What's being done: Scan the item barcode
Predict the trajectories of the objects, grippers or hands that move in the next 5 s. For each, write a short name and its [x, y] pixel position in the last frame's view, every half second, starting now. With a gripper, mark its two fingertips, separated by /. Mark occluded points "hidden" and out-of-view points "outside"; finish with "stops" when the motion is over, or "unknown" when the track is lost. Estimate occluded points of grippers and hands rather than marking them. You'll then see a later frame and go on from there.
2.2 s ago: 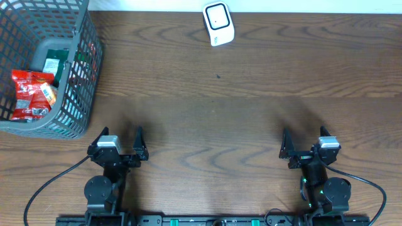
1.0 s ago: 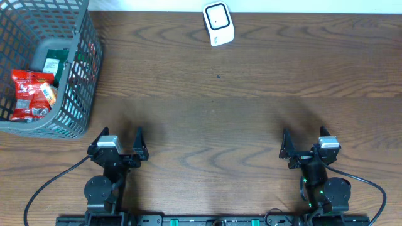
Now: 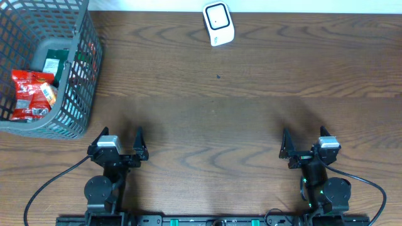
robot's left gripper: [109, 128]/[140, 128] [109, 128]/[140, 128] [109, 128]/[140, 127] [109, 128]/[140, 128] [109, 128]/[140, 128] [109, 128]/[140, 128] [109, 128]/[140, 128] [121, 127]/[151, 132] [116, 125]/[148, 132] [82, 77]/[125, 80] [56, 67]/[104, 64]
robot's right gripper: [286, 129]/[319, 127] [286, 129]/[319, 127] [286, 129]/[319, 127] [286, 129]/[319, 127] [286, 129]/[319, 127] [286, 129]/[319, 127] [286, 129]/[319, 127] [286, 129]/[319, 127] [293, 124]/[329, 119] [316, 91]/[360, 86] [303, 66]/[344, 66]

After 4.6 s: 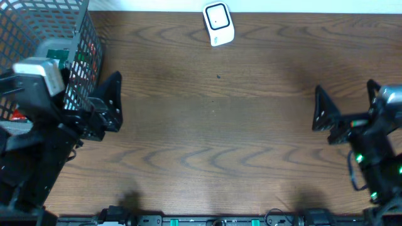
robot's left gripper: [71, 68]/[117, 71] [51, 66]/[98, 60] [4, 50]/[42, 29] outside/[22, 35] [20, 55]/[47, 39] [42, 48]/[70, 37] [49, 58]/[75, 47] [55, 66]/[80, 55] [61, 72]/[85, 62] [69, 78]/[89, 71] [69, 74]/[85, 68]
robot's right gripper: [319, 83]/[365, 79] [297, 68]/[336, 68] [290, 69]/[327, 69] stops

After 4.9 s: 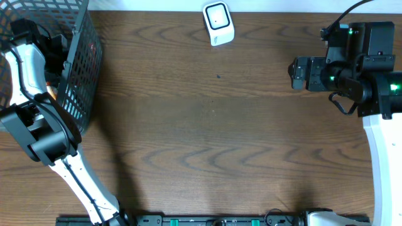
small jar with green lid: hidden hidden [51, 35] [160, 106] [174, 107] [171, 107] [173, 107] [176, 108] [174, 108] [169, 107] [165, 109]
robot's left gripper: [71, 76]/[86, 70] [29, 45]/[50, 39] [23, 31]/[47, 22] [122, 56]/[144, 54] [146, 92]/[175, 88] [155, 97]/[182, 94] [158, 104]/[183, 104] [157, 101]/[182, 102] [157, 102]/[182, 102] [149, 102]/[174, 103] [148, 103]/[173, 102]

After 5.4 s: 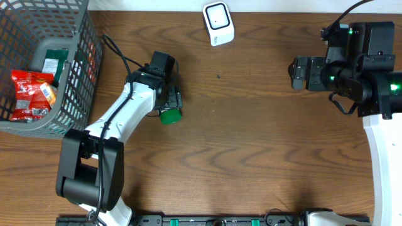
small jar with green lid: [168, 108] [175, 108] [181, 108] [185, 108] hidden [182, 108] [182, 109] [181, 111] [175, 118] [168, 130] [162, 140]
robot's left gripper: [149, 105]/[174, 101] [162, 108]/[180, 104] [170, 110]/[193, 107] [173, 114]/[198, 112] [169, 120]/[194, 119] [166, 123]/[188, 121] [167, 121]/[186, 121] [164, 120]/[184, 121] [157, 131]/[177, 133] [148, 139]/[170, 143] [142, 151]/[163, 158]

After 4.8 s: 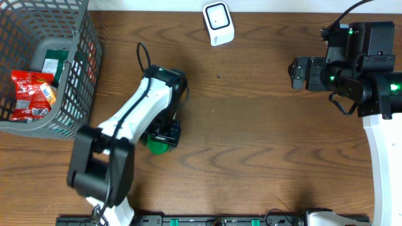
robot's left gripper: [146, 146]/[167, 151] [141, 148]/[164, 155] [146, 124]/[173, 127] [115, 109]/[145, 102] [127, 146]/[159, 142] [143, 151]/[171, 153] [142, 155]/[167, 157] [144, 151]/[167, 154] [151, 151]/[173, 155] [147, 154]/[170, 154] [146, 156]/[167, 155]

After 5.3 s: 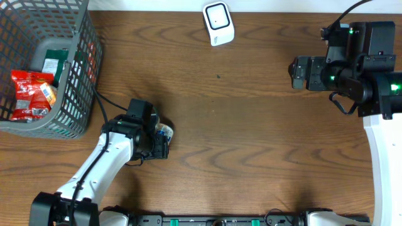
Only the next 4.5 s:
small jar with green lid: [160, 139] [159, 140] [151, 144] [146, 148] [145, 149] [146, 156] [145, 165] [144, 169] stops
robot's left gripper: [147, 154]/[166, 153] [144, 155]/[164, 154] [133, 158]/[156, 157] [130, 161]/[152, 161] [131, 157]/[153, 158] [129, 157]/[154, 158] [130, 133]/[161, 133] [119, 101]/[154, 95] [96, 138]/[132, 130] [123, 173]/[154, 166]

